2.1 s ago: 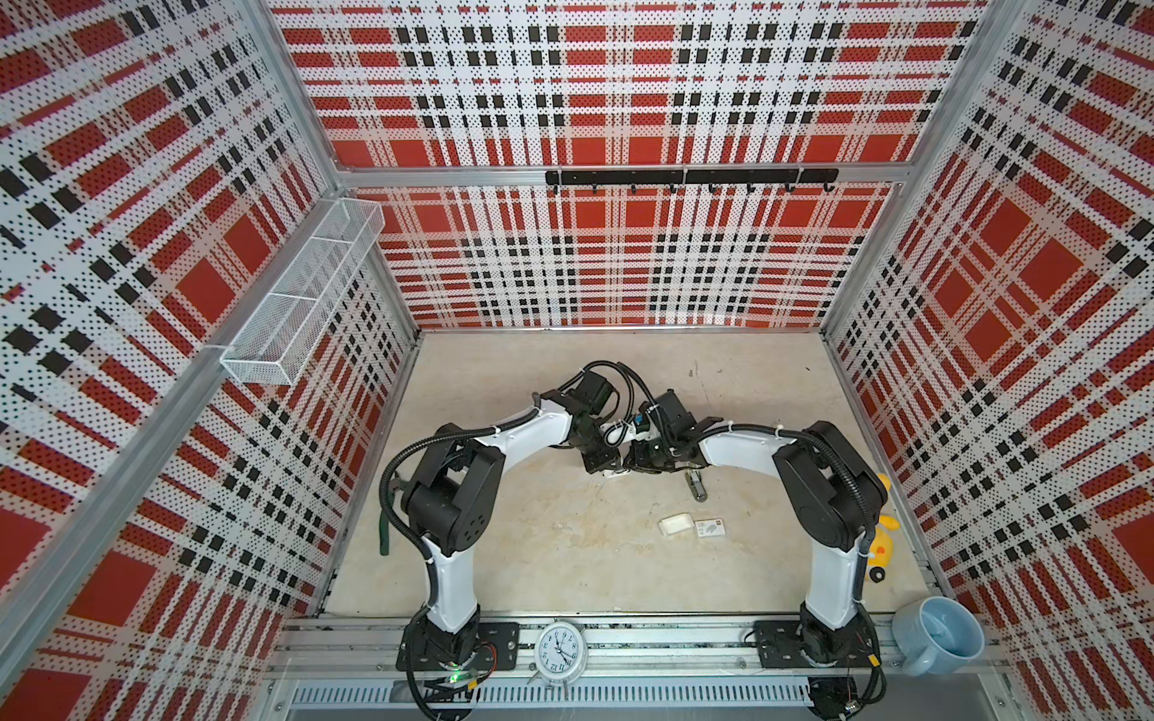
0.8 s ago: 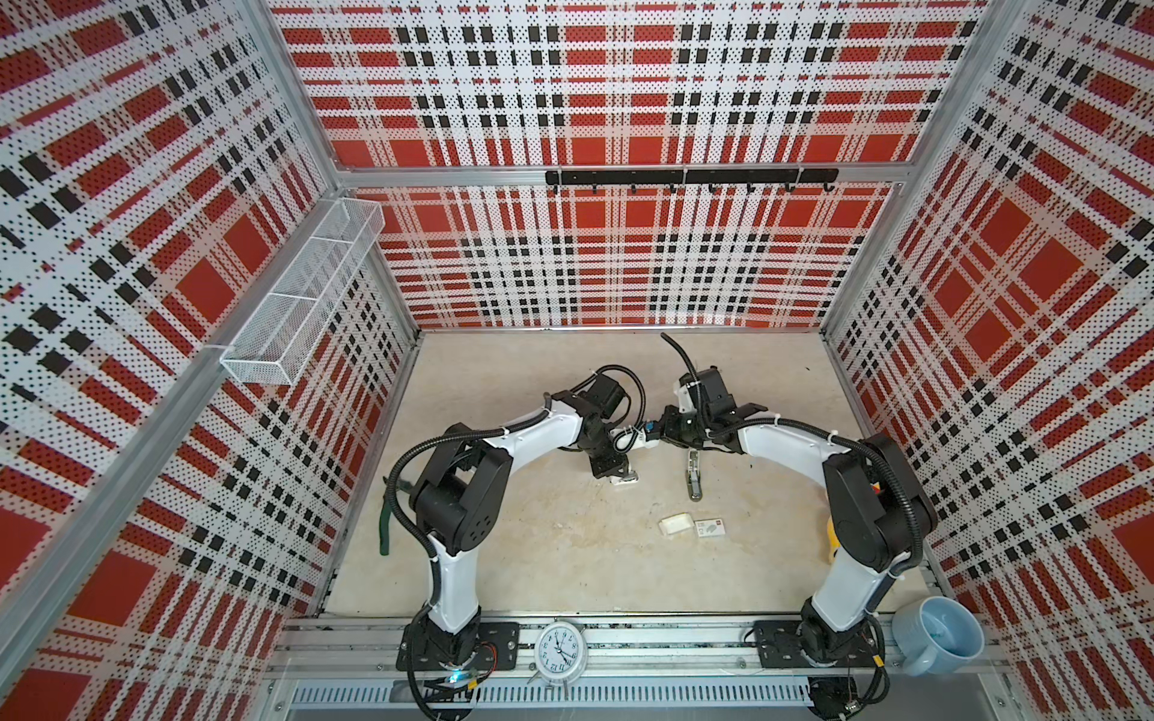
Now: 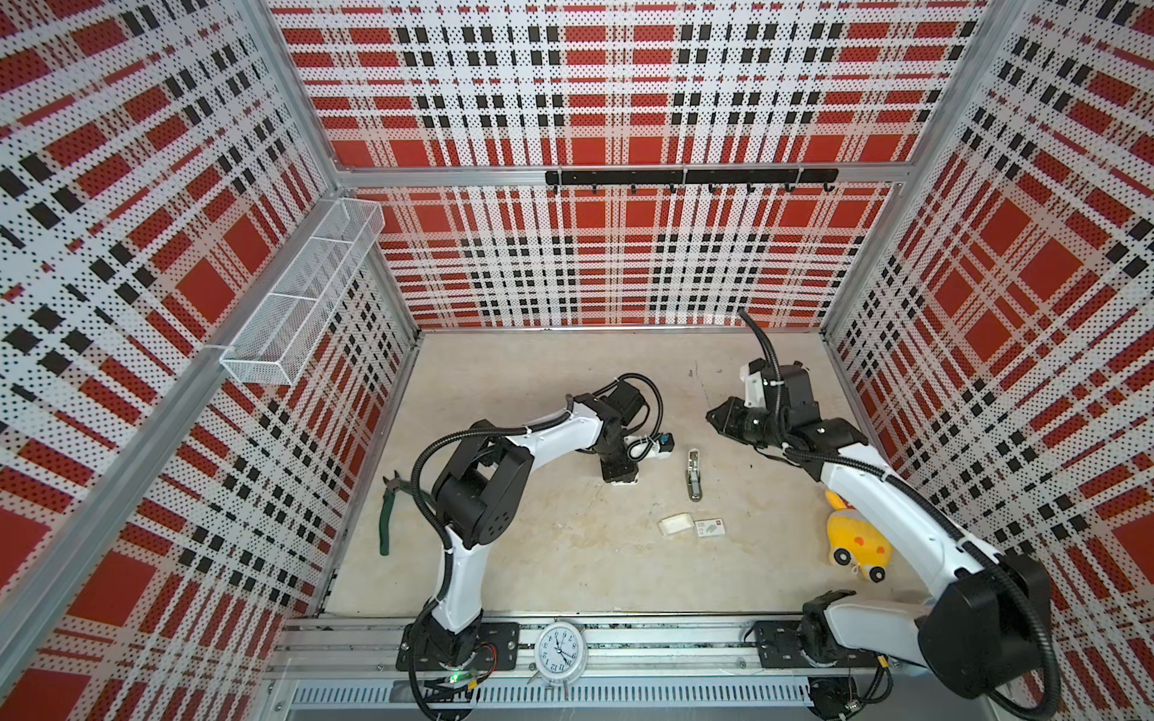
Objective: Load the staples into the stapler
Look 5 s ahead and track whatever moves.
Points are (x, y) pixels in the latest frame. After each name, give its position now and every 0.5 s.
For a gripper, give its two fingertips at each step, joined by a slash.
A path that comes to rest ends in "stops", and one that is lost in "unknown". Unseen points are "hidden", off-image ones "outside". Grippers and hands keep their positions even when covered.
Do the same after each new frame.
left gripper: (615, 481)/(629, 479) (618, 479)/(631, 479) (622, 481)/(635, 481) (619, 486)/(630, 486) (617, 490)/(626, 490) (612, 495)/(621, 495) (595, 473)/(606, 471) (587, 462)/(598, 459) (581, 456)/(593, 452) (581, 456)/(593, 452) (597, 451)/(609, 447)
right gripper: (707, 415)/(707, 420) (725, 447)/(725, 452) (730, 469)/(730, 474) (729, 469)/(729, 474) (728, 469)/(728, 474) (720, 472)/(720, 477) (696, 478)/(696, 489) (688, 479)/(690, 492) (685, 478)/(689, 492) (674, 476)/(680, 490) (682, 469)/(687, 483)

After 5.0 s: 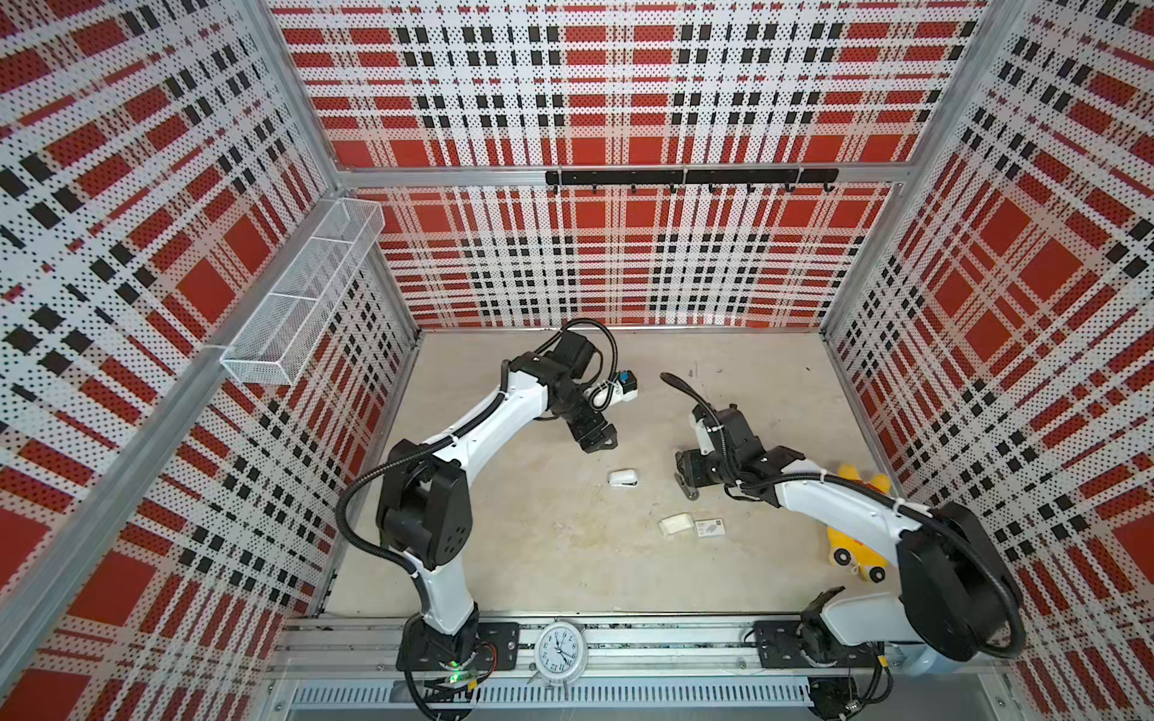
left gripper: (597, 451)/(609, 447) (607, 447)/(620, 443) (616, 442)/(631, 439) (620, 444)/(636, 439) (623, 455)/(640, 449) (629, 471)/(648, 467) (638, 486)/(657, 482) (644, 482)/(662, 479) stops
right gripper: (682, 469)/(687, 483) (682, 479)/(685, 491) (683, 490)/(682, 499) (688, 491)/(686, 500) (692, 479)/(689, 488) (697, 472)/(694, 480) (703, 468)/(701, 474) (707, 463)/(707, 468) (701, 461)/(701, 467) (700, 454)/(700, 460) (687, 456)/(687, 461)

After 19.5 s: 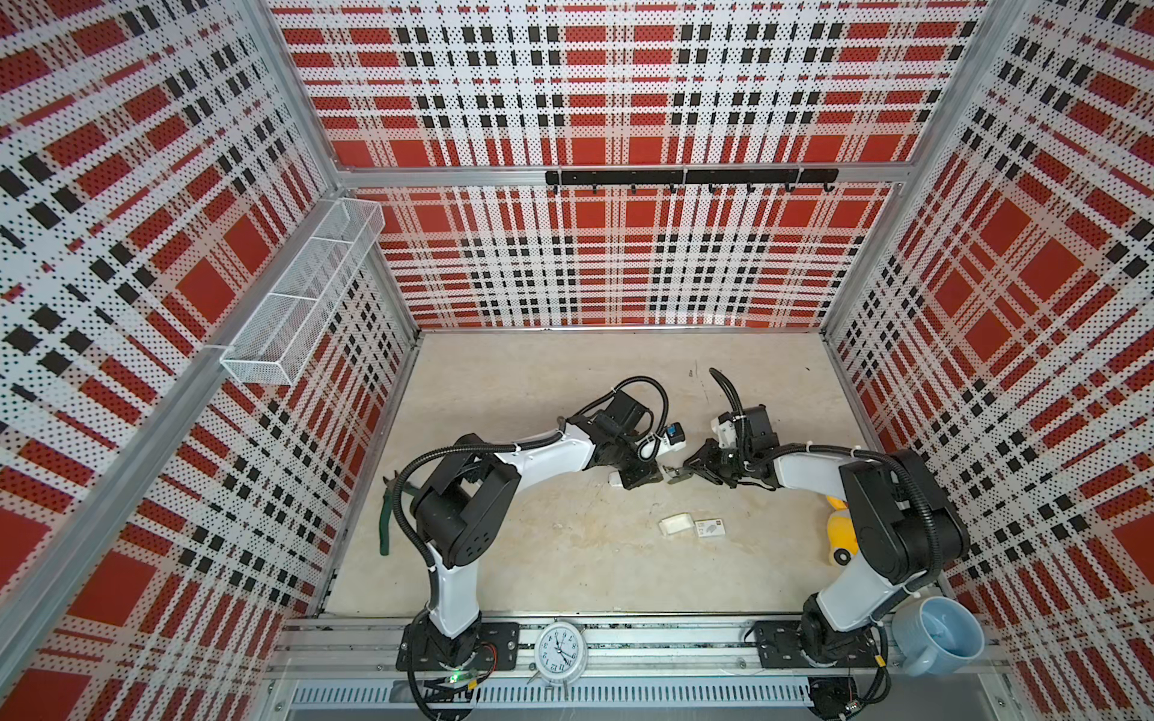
left gripper: (644, 487)/(662, 479) (650, 484)/(668, 477) (657, 482)/(675, 474) (663, 479)/(681, 472) (667, 479)/(684, 473) (670, 479)/(686, 475) (674, 478)/(688, 475) stops
right gripper: (683, 463)/(683, 469) (686, 463)/(686, 468) (689, 462)/(689, 467) (693, 459)/(693, 465) (707, 454)/(707, 459) (726, 460)/(726, 465) (745, 469)/(746, 475) (754, 476)/(756, 483) stops

